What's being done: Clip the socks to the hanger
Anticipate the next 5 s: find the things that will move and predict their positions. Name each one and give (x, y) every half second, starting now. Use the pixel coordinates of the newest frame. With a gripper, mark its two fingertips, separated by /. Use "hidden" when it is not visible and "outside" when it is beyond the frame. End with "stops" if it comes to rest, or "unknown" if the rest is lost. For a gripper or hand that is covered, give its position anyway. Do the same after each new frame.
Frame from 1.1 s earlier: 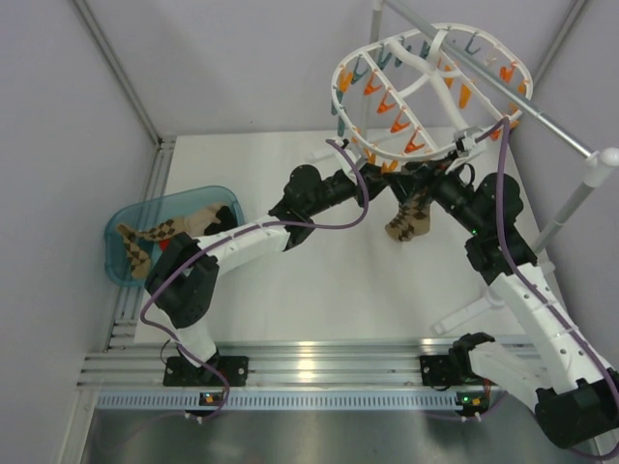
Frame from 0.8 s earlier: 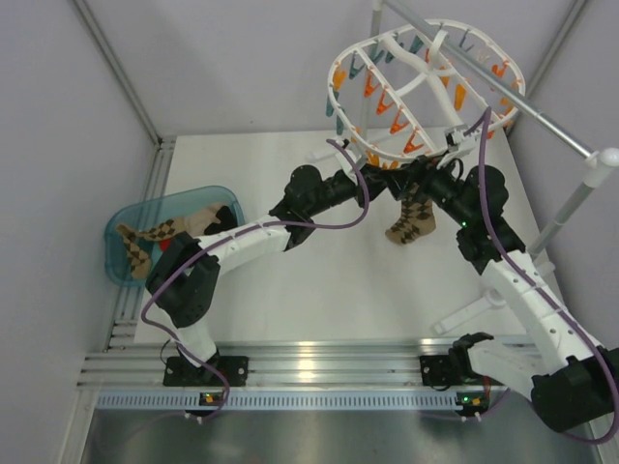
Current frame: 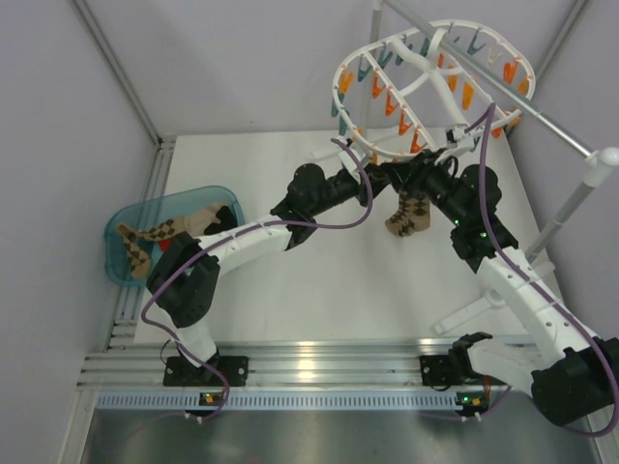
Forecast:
robot's left gripper: (394, 172)/(397, 176) (381, 175)/(392, 190) (258, 162)/(276, 166) (161, 209)/(180, 210) (160, 222)/(175, 228) (164, 219)/(178, 227) (171, 219)/(183, 226) (176, 221)/(177, 222) (173, 219)/(173, 219) stops
robot's right gripper: (385, 163)/(392, 162) (390, 160)/(392, 160) (392, 162)/(394, 161) (394, 162)/(395, 162) (396, 163)/(397, 163) stops

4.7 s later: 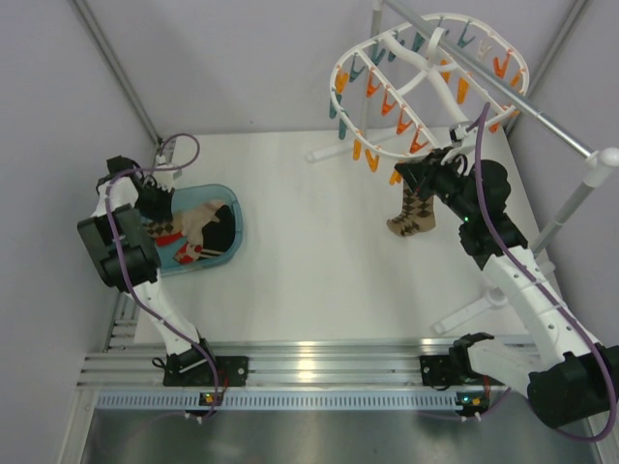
brown argyle sock: (143, 237) (143, 237) (143, 235) (168, 210) (212, 171) (324, 196) (363, 210) (367, 204) (372, 203) (373, 197) (388, 198)
robot's left gripper: (172, 220)/(172, 220) (169, 219)/(173, 221) (172, 220)/(172, 220) (164, 202)/(164, 202) (211, 145)/(211, 145) (312, 160)/(312, 160) (361, 184)/(361, 184) (371, 178)/(371, 178) (372, 177)/(372, 177) (375, 170)/(375, 170) (370, 170)/(379, 175)
robot's right gripper: (400, 164)/(401, 163) (400, 164)/(401, 164) (400, 165)/(401, 164) (400, 164)/(402, 164) (399, 165)/(401, 164) (397, 162)/(399, 162) (393, 160)/(394, 159) (389, 159)/(391, 159) (389, 159)/(390, 159) (386, 160)/(392, 159) (393, 161)/(404, 160)

